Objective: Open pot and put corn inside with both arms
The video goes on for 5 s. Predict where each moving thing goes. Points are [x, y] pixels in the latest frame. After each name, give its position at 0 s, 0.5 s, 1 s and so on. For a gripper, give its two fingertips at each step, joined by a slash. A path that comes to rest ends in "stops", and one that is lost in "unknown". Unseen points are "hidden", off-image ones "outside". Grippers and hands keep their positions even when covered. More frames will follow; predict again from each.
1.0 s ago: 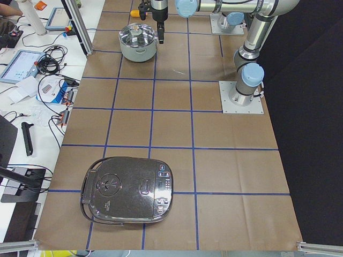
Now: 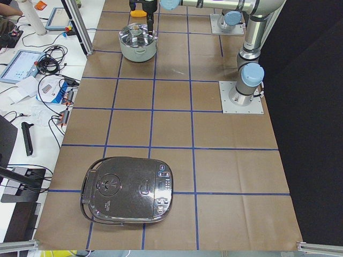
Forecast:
glass pot lid: [138, 35] [138, 35] [137, 33] [137, 31] [136, 33] [135, 56] [133, 80] [133, 92] stops
yellow corn cob: [138, 13] hidden hidden hidden hidden hidden [136, 31] [136, 38] [135, 42] stops
left gripper: [151, 34]/[151, 27] [137, 33]/[138, 26] [135, 31]/[135, 26] [136, 30]/[136, 25] [136, 31]/[136, 28] [133, 55]/[133, 51] [130, 78]/[130, 74] [131, 84]/[131, 79] [132, 74]/[133, 67] [146, 51]/[146, 43] [158, 35]/[159, 28]
right gripper: outside outside outside outside outside outside [134, 32]/[135, 28] [136, 34]/[136, 30] [138, 26]/[138, 20] outside outside

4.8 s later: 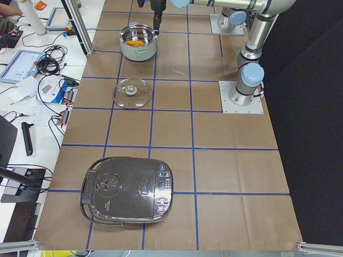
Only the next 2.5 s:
left gripper: [156, 34]/[157, 27] [160, 35]/[161, 28] [162, 37]/[162, 29] stops

